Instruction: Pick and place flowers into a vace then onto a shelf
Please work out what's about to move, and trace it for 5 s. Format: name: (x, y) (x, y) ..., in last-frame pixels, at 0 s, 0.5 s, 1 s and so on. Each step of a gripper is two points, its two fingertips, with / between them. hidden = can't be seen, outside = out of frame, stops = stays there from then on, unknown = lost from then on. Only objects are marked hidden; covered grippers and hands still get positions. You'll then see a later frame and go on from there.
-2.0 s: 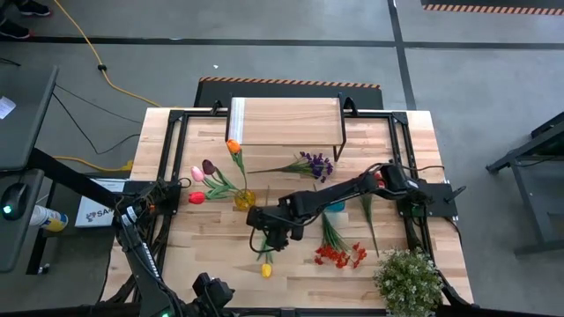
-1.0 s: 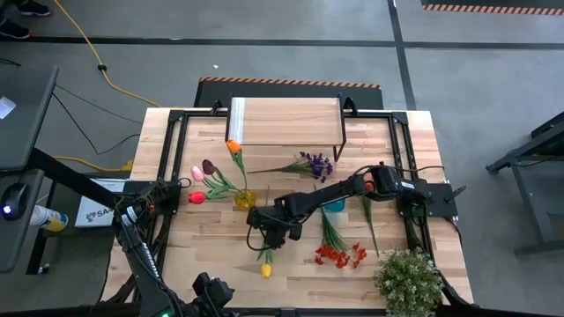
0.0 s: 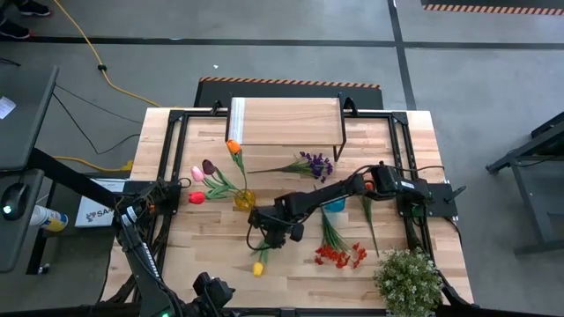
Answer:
yellow tulip: (264, 240) (263, 240) (259, 247) (255, 253) (239, 261) (226, 267) (223, 265) (223, 265) (227, 271) (230, 276) (231, 275)
robot's left gripper: (234, 290)/(246, 310) (234, 292)/(246, 312) (223, 301)/outside (204, 314)/outside outside (219, 294)/(231, 314) (241, 268)/(253, 288) (241, 268)/(253, 291) (247, 260)/(260, 283) (250, 255)/(264, 277) (254, 261)/(260, 271)
robot's right gripper: (269, 230)/(269, 230) (268, 231)/(268, 231) (265, 240)/(265, 240) (261, 244)/(261, 244) (245, 261)/(245, 261) (236, 271)/(236, 271) (235, 271)/(235, 271) (236, 271)/(235, 271) (240, 277)/(239, 276) (244, 284)/(244, 284) (244, 283)/(244, 283)

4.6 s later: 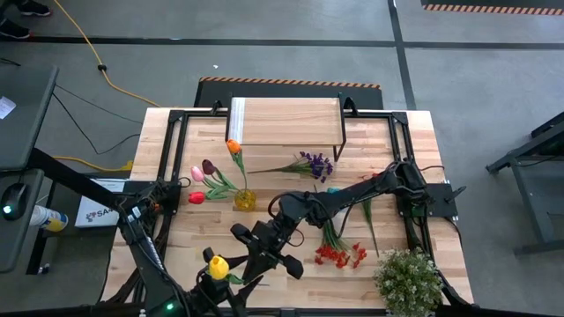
yellow tulip: (231, 276) (231, 275) (232, 274) (233, 271) (230, 264) (229, 262) (236, 250) (249, 233) (267, 214) (275, 204) (281, 201)
robot's left gripper: (250, 255)/(264, 276) (255, 264)/(258, 269) (256, 265)/(257, 267) (256, 265)/(257, 267) (255, 265)/(257, 266) (255, 261)/(256, 263) (259, 245)/(261, 247) (265, 231)/(267, 233) (270, 213)/(271, 214) (273, 200)/(274, 202) (274, 196)/(275, 197)
robot's right gripper: (245, 284)/(244, 284) (244, 282)/(243, 282) (243, 281)/(242, 280) (246, 281)/(239, 276) (246, 270)/(237, 264) (250, 265)/(241, 259) (269, 249)/(258, 248) (282, 227)/(270, 226) (313, 208)/(298, 205) (365, 190)/(349, 186) (393, 189)/(377, 184)

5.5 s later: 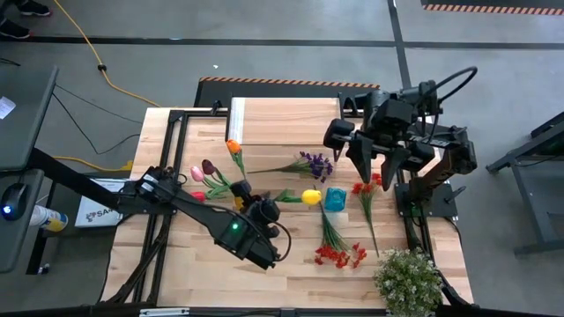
yellow tulip: (287, 198) (282, 196) (279, 194) (275, 192) (273, 192) (271, 191) (271, 190) (275, 187) stops
dark purple tulip: (221, 179) (221, 178) (221, 177) (223, 175) (230, 171) (236, 168) stops
robot's left gripper: (268, 191)/(269, 192) (264, 184)/(265, 186) (263, 186)/(264, 187) (261, 185)/(262, 186) (260, 186)/(261, 187) (256, 189)/(257, 190) (252, 189)/(256, 193) (251, 188)/(258, 194) (244, 186)/(259, 200) (246, 184)/(263, 200) (253, 189)/(269, 207)
robot's right gripper: (387, 189)/(371, 185) (375, 188)/(359, 183) (369, 187)/(353, 181) (361, 187)/(345, 181) (354, 188)/(338, 182) (354, 189)/(339, 183) stops

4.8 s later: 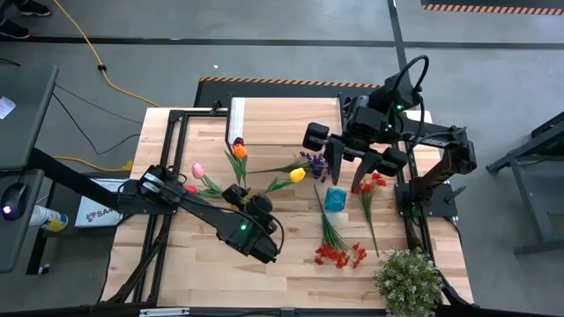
robot's left gripper: (249, 187)/(265, 203) (257, 193)/(271, 213) (254, 226)/(264, 252) (229, 264)/(240, 291) (228, 265)/(240, 291) (227, 263)/(243, 285) (226, 258)/(243, 278) (221, 262)/(239, 281) stops
robot's right gripper: (354, 191)/(339, 186) (357, 193)/(341, 189) (366, 196)/(350, 195) (356, 193)/(341, 191) (328, 147)/(316, 142) (309, 114)/(306, 106) (317, 128)/(315, 120) (309, 144)/(307, 138) (310, 169)/(307, 164) (300, 176)/(298, 170) (296, 178)/(293, 172)

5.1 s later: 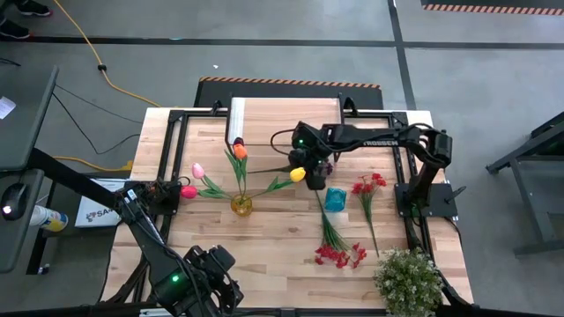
robot's right gripper: (295, 180)/(293, 173) (293, 180)/(291, 173) (292, 193)/(290, 186) (289, 191)/(287, 185) (288, 181)/(287, 174) (287, 179)/(286, 172) (289, 183)/(288, 176) (288, 184)/(286, 177) (288, 183)/(287, 176) (291, 178)/(290, 171) (292, 177)/(291, 170)

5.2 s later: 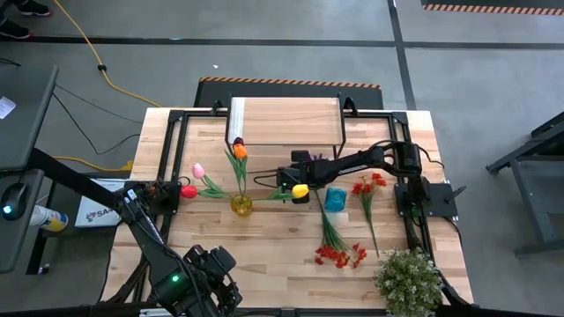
robot's right gripper: (293, 177)/(293, 172) (293, 178)/(293, 178) (296, 178)/(296, 178) (298, 174)/(298, 174) (296, 179)/(296, 179) (296, 180)/(296, 171) (297, 183)/(297, 173) (297, 184)/(298, 178) (299, 182)/(299, 181) (302, 180)/(302, 180) (301, 174)/(301, 174)

